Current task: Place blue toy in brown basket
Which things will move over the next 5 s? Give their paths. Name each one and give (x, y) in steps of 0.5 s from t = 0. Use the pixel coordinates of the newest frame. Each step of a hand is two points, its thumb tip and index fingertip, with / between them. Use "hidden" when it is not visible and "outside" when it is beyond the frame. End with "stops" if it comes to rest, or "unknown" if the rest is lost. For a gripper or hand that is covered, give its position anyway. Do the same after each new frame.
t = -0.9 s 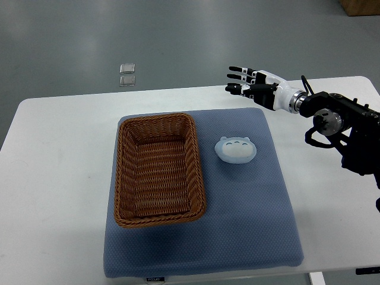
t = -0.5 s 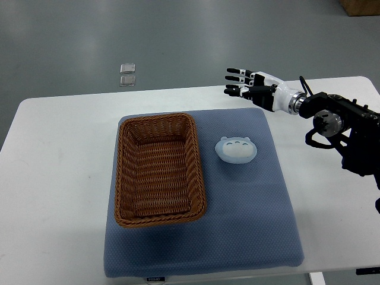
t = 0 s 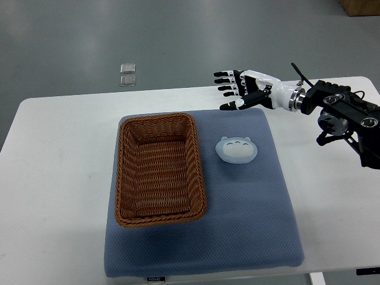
blue plush toy: (236, 150) (236, 150) (236, 150) (236, 150) (232, 142) (212, 111) (181, 114) (153, 150) (144, 170) (145, 179) (145, 179)
white and black robot hand: (220, 107)/(223, 94) (242, 145)/(217, 112) (243, 162)/(219, 128) (239, 165)/(220, 133) (230, 149)/(222, 129) (210, 119)/(203, 98) (180, 121)/(172, 100) (154, 158)/(141, 138) (154, 172)/(131, 143) (178, 132)/(166, 99) (203, 100)/(205, 94)

